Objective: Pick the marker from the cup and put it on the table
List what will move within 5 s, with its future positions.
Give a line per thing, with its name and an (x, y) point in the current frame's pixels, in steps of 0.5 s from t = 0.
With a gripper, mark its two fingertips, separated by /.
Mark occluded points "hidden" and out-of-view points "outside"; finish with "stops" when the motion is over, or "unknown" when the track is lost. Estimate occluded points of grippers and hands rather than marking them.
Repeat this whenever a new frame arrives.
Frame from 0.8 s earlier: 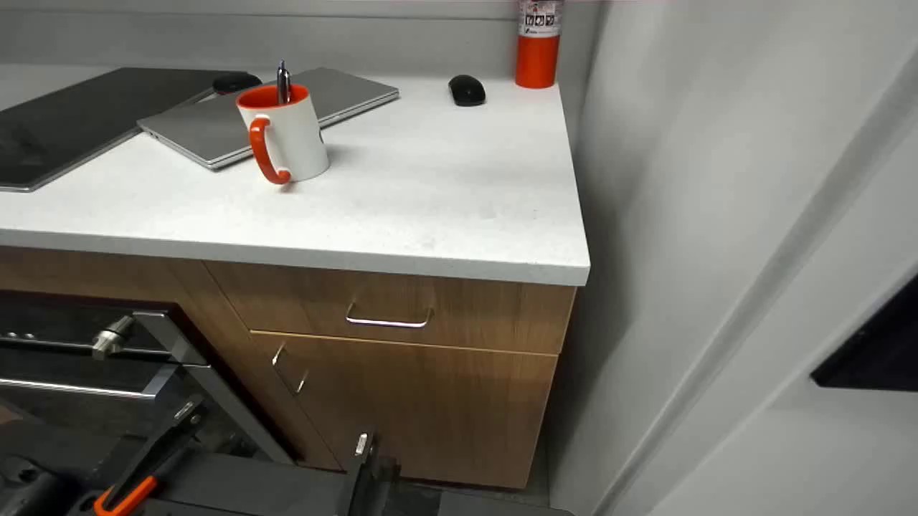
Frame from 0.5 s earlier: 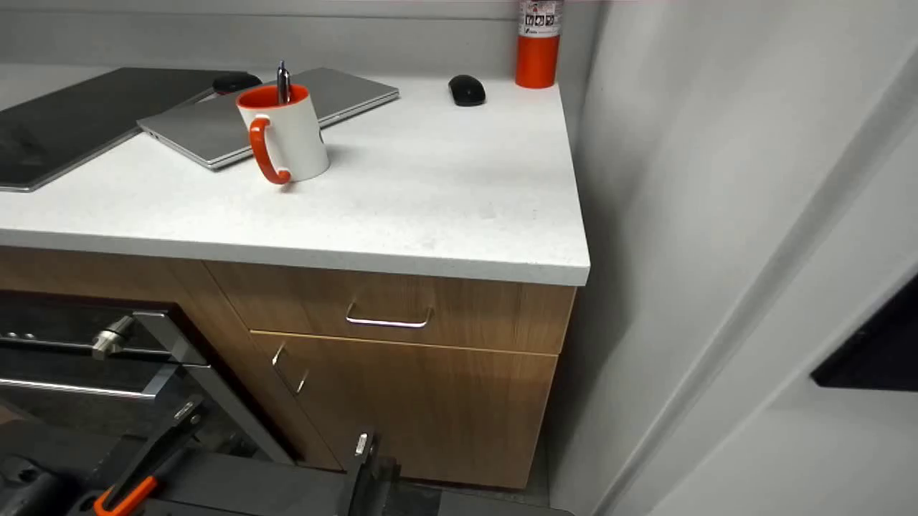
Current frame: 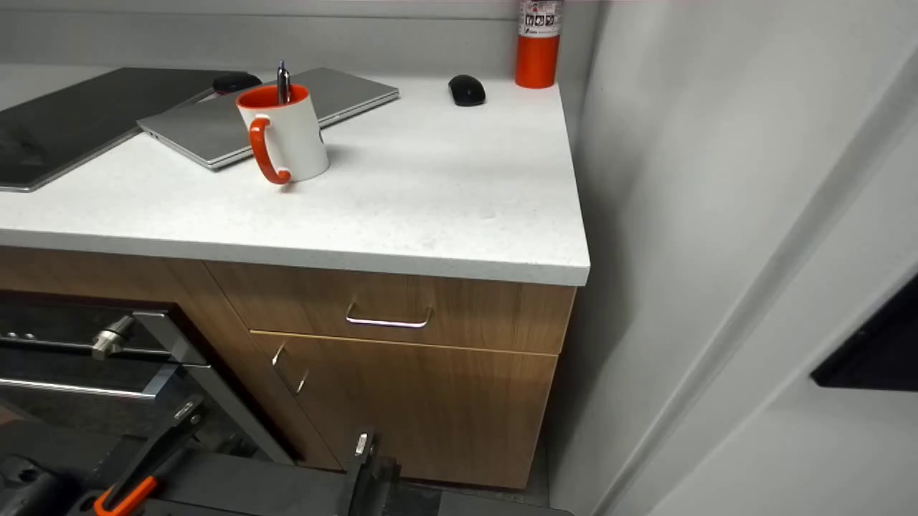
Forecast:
black and silver pen: (287, 118) (287, 118) (287, 118) (287, 118) (287, 118) (287, 118) (287, 118) (287, 118) (285, 118) (278, 107) (283, 80)
black robot gripper: outside (287, 20)/(382, 40) (260, 25)/(354, 45) (230, 29)/(324, 51) (213, 34)/(307, 57) (208, 37)/(301, 60) (224, 45)/(310, 63) (245, 67)/(317, 77) (265, 82)/(304, 87) (274, 75)/(287, 77) (270, 63)/(284, 66)

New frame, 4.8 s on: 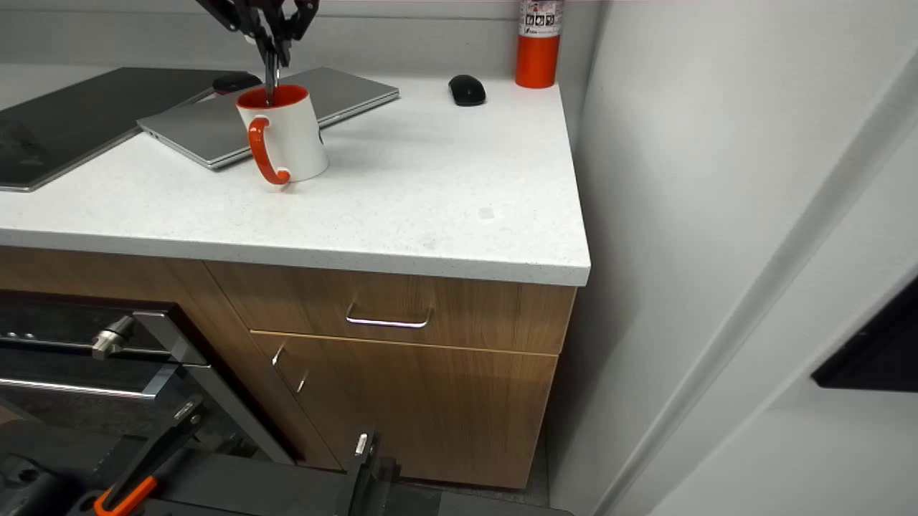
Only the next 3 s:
black and silver pen: (271, 93) (302, 60) (335, 61) (365, 99) (393, 125) (418, 142) (424, 154)
black robot gripper: (270, 63)/(284, 66) outside outside (364, 65)/(377, 73) (396, 93)/(412, 97) (426, 118)/(439, 123) (425, 120)/(455, 125)

